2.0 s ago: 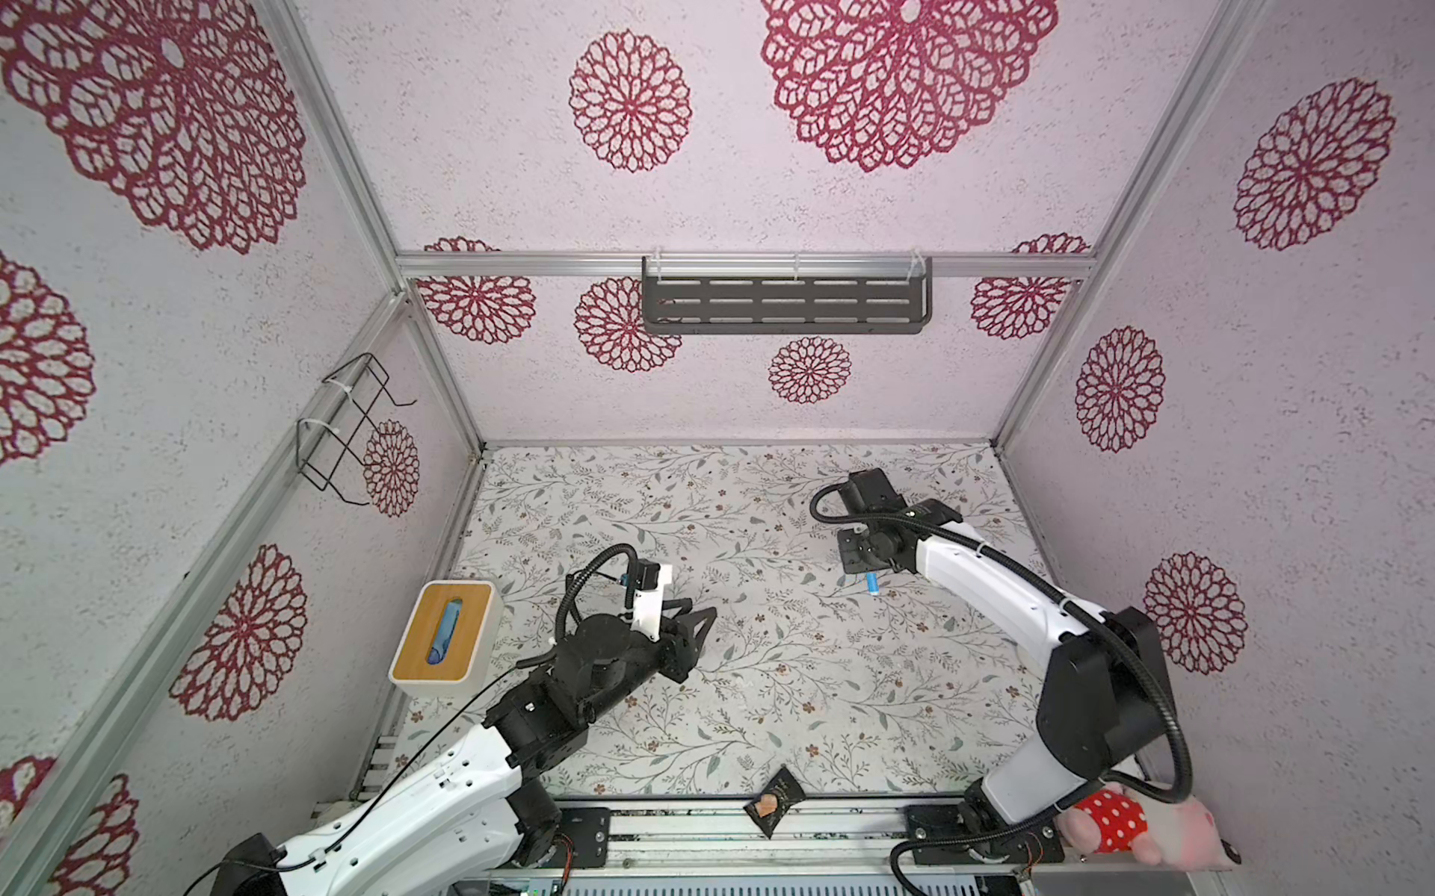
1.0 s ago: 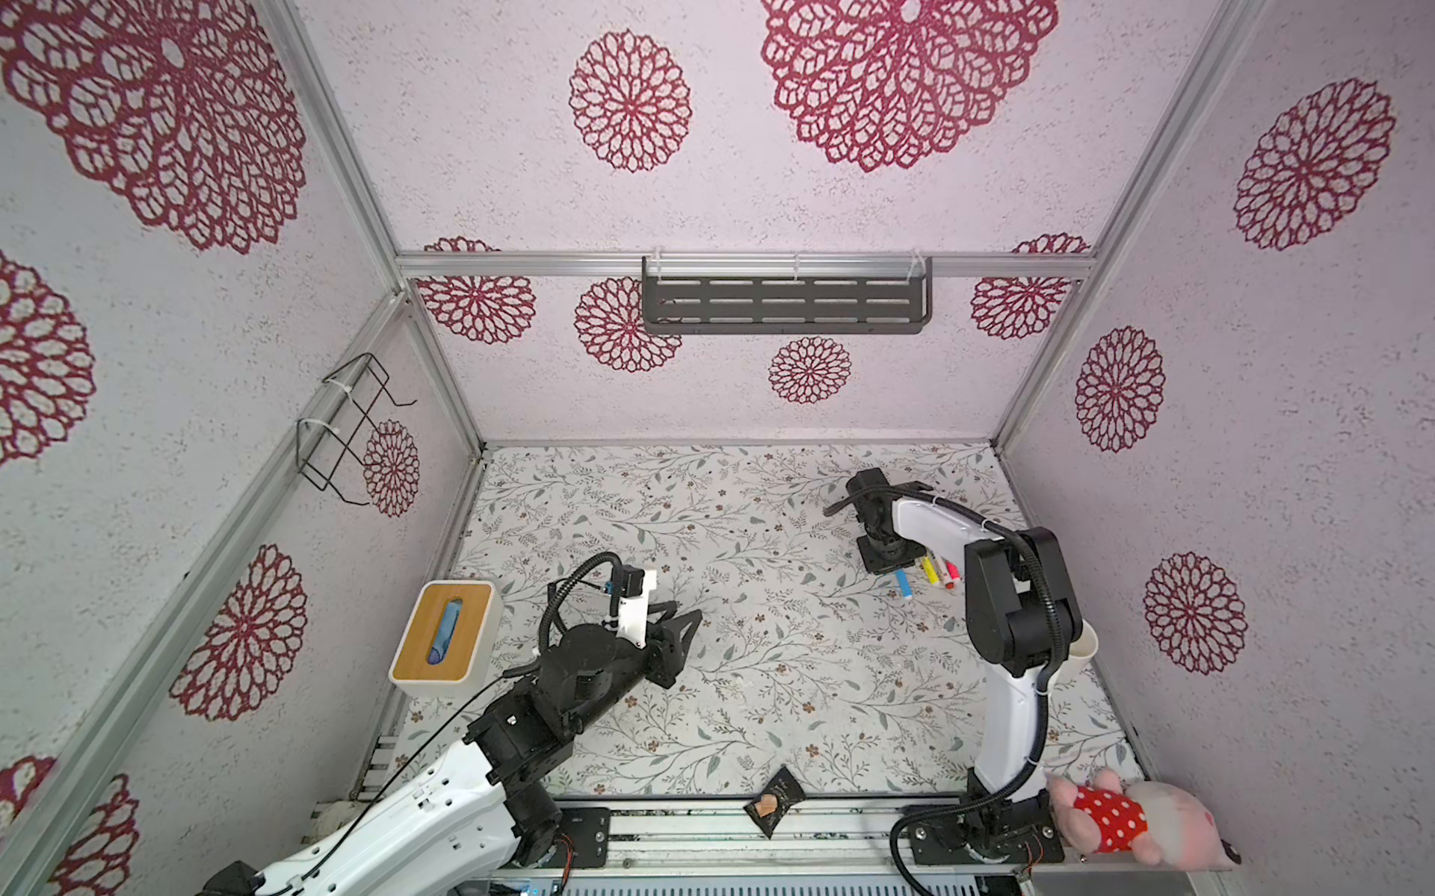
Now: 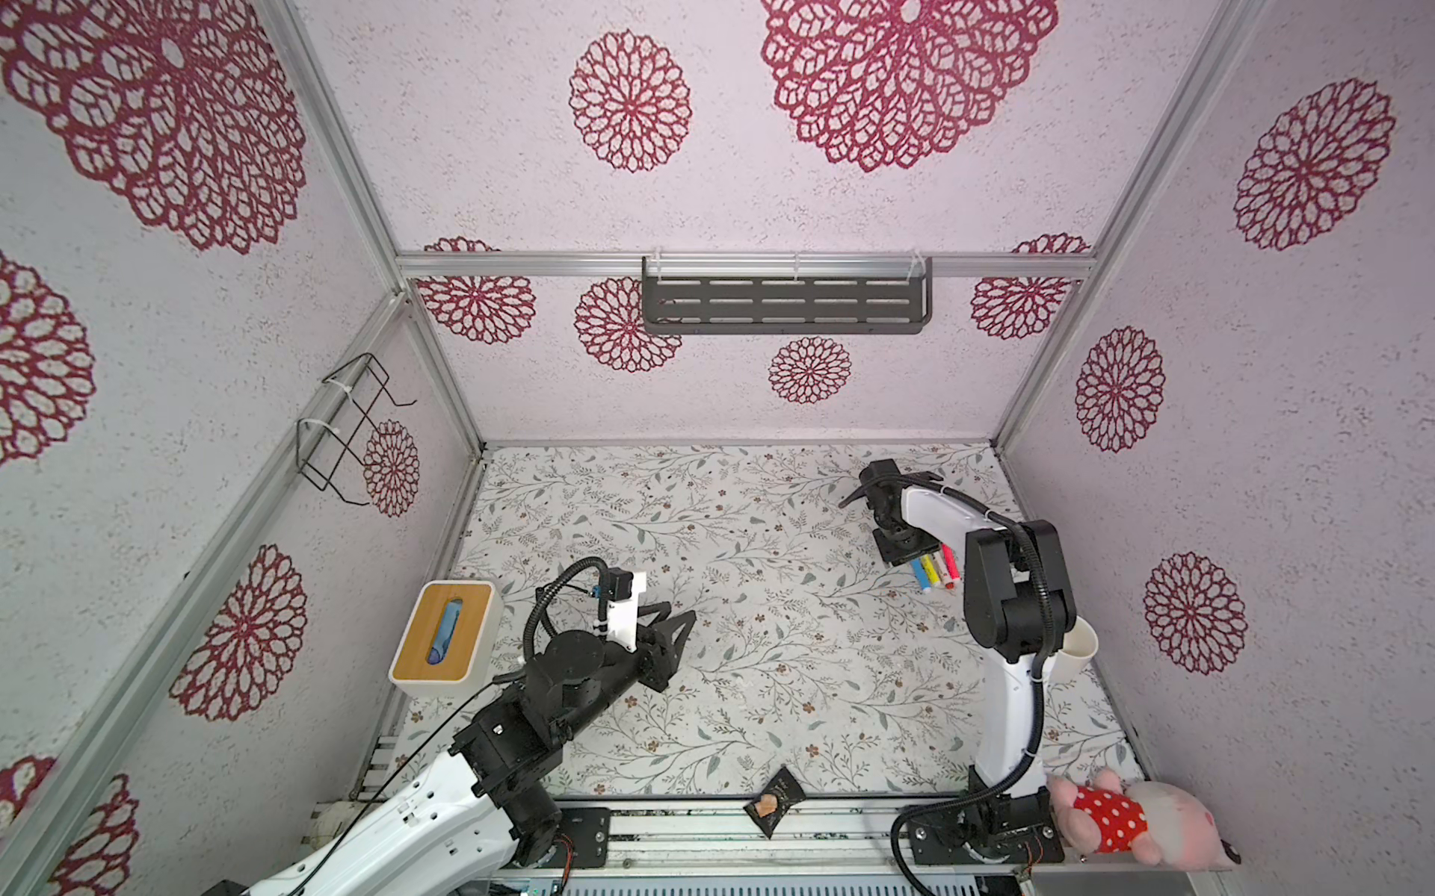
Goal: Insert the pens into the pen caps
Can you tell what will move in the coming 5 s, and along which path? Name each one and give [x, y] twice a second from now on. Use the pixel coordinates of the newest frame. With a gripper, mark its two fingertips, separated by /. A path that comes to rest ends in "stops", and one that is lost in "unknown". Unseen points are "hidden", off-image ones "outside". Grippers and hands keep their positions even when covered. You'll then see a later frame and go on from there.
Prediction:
robot's left gripper: [671, 607]/[695, 616] [643, 602]/[670, 607] [603, 586]/[638, 586] [550, 578]/[610, 572] [550, 574]/[619, 569] [513, 597]/[578, 583] [495, 625]/[558, 607] [482, 627]/[545, 600] [462, 638]/[521, 601] [464, 628]/[523, 592] [475, 606]/[533, 576]
robot's right gripper: [908, 555]/[928, 548] [886, 529]/[911, 524] [872, 516]/[899, 512] [879, 541]/[931, 529] [904, 573]/[964, 571] [927, 609]/[989, 617] [929, 614]/[991, 623] [935, 613]/[996, 626] [982, 578]/[1043, 605] [972, 577]/[1031, 602] [975, 567]/[1034, 593]

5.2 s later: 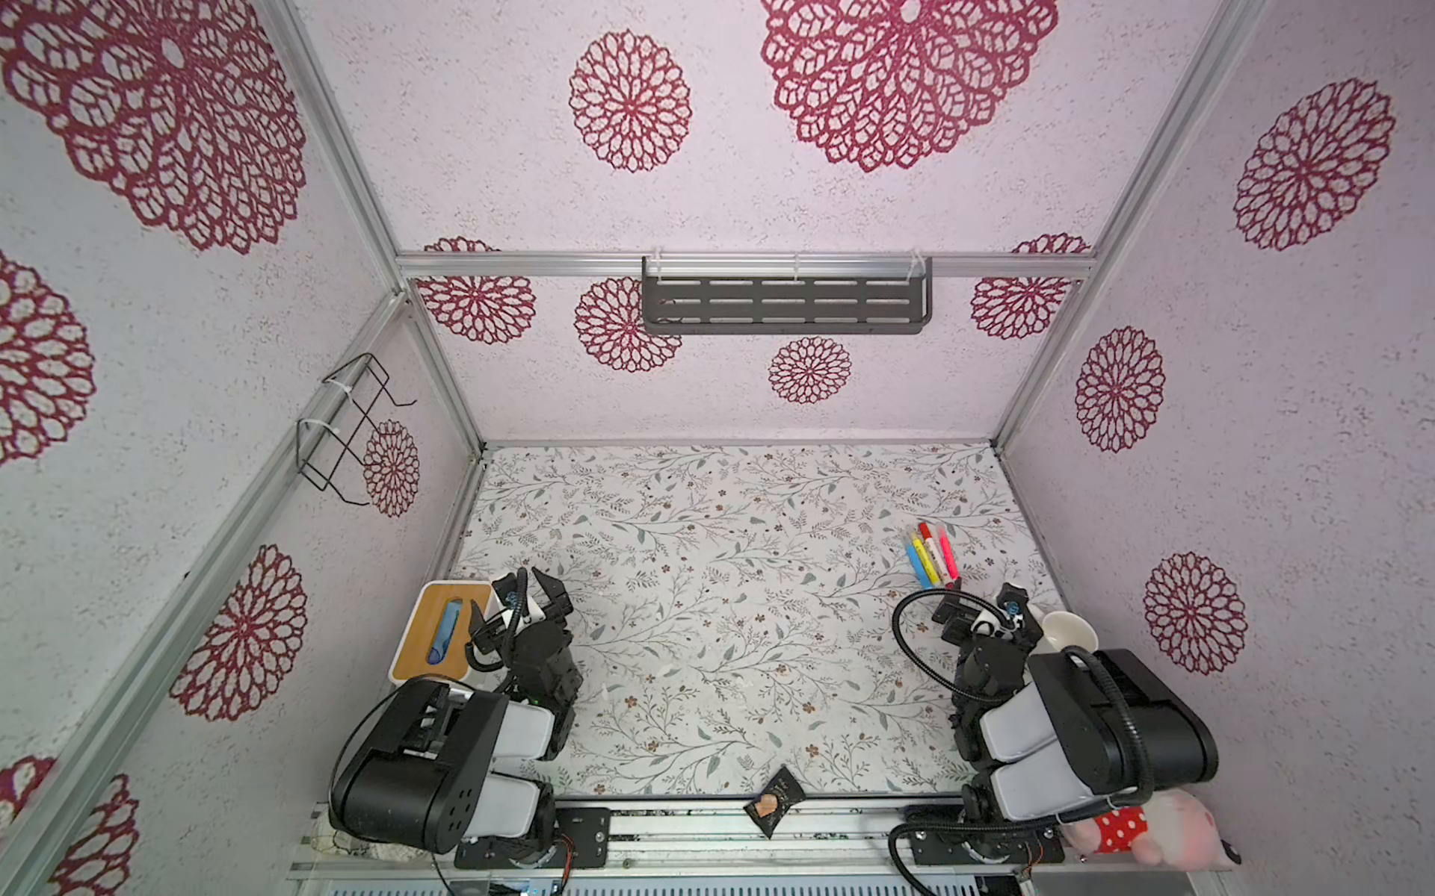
robot's left gripper: [474, 603]/[531, 573] [467, 593]/[524, 562] [496, 574]/[554, 558] [483, 545]/[539, 530] [494, 555]/[549, 542] stops
robot's right gripper: [961, 580]/[1020, 602] [927, 584]/[987, 592] [932, 560]/[990, 568] [932, 562]/[989, 570] [940, 569]/[996, 582] [923, 564]/[978, 569] stops

